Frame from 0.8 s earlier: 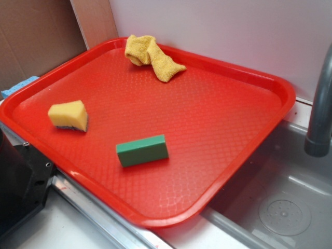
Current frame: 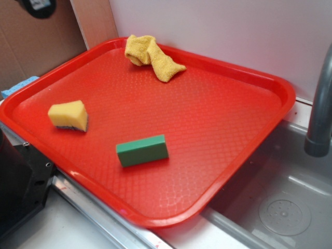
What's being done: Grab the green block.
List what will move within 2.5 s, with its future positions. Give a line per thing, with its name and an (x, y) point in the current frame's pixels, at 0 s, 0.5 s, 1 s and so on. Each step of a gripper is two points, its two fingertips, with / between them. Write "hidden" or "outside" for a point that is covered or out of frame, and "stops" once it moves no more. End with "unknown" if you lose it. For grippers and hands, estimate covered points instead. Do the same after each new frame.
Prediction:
green block: (142, 150) (142, 150) (142, 150) (142, 150) (142, 152) (122, 116)
robot's right gripper: (29, 1)/(48, 12) (90, 49)/(104, 69) (118, 93)/(135, 117) (136, 128)/(153, 155) (143, 152)/(155, 171) (126, 125)/(138, 135)

